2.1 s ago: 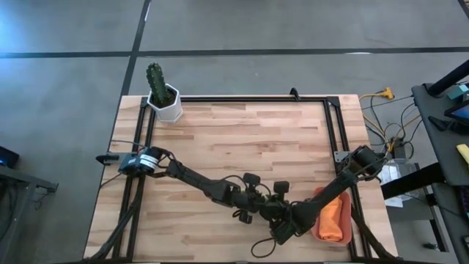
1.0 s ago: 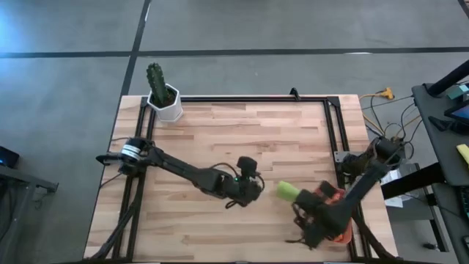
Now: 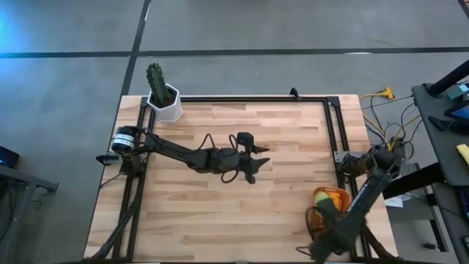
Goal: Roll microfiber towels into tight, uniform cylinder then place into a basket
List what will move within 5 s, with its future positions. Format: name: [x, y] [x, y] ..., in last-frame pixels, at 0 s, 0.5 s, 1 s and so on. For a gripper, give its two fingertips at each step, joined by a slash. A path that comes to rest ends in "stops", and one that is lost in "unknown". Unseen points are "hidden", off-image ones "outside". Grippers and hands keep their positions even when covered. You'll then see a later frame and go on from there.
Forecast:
green rolled towel: [328, 213] [322, 211] [318, 211] [315, 212] [313, 212] stops
orange basket: [331, 216] [330, 214] [329, 213] [325, 212] [321, 212] stops
orange rolled towel: [331, 217] [330, 215] [329, 213] [326, 213] [323, 212] stops
robot's left gripper: [268, 148]/[269, 156] [266, 146]/[266, 154] [265, 146]/[266, 154] [265, 147]/[265, 155] [264, 147]/[265, 155] [264, 148]/[264, 155] [263, 148]/[264, 155] [263, 148]/[264, 155] [263, 148]/[264, 156] [263, 148]/[263, 156] [257, 142]/[258, 150]
robot's right gripper: [338, 222]/[339, 222] [325, 214]/[326, 213] [319, 220]/[320, 220] [306, 222]/[313, 220] [312, 221]/[320, 218] [308, 222]/[313, 220] [305, 222]/[315, 218] [307, 224]/[316, 220] [312, 225]/[312, 225] [310, 228]/[310, 228] [309, 210]/[309, 210]

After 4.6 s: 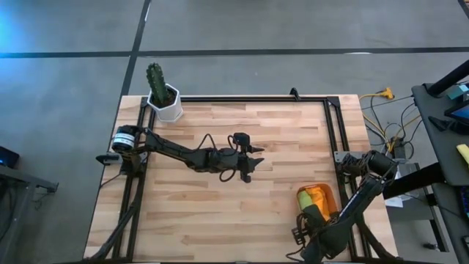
robot's left gripper: [263, 148]/[263, 156] [256, 146]/[257, 153] [237, 148]/[237, 148] [231, 144]/[231, 144] [204, 141]/[204, 141] [196, 144]/[196, 144] [186, 144]/[186, 144] stops
robot's right gripper: [312, 225]/[312, 225] [300, 202]/[300, 202] [296, 169]/[296, 169] [289, 149]/[289, 149] [295, 142]/[295, 142] stops

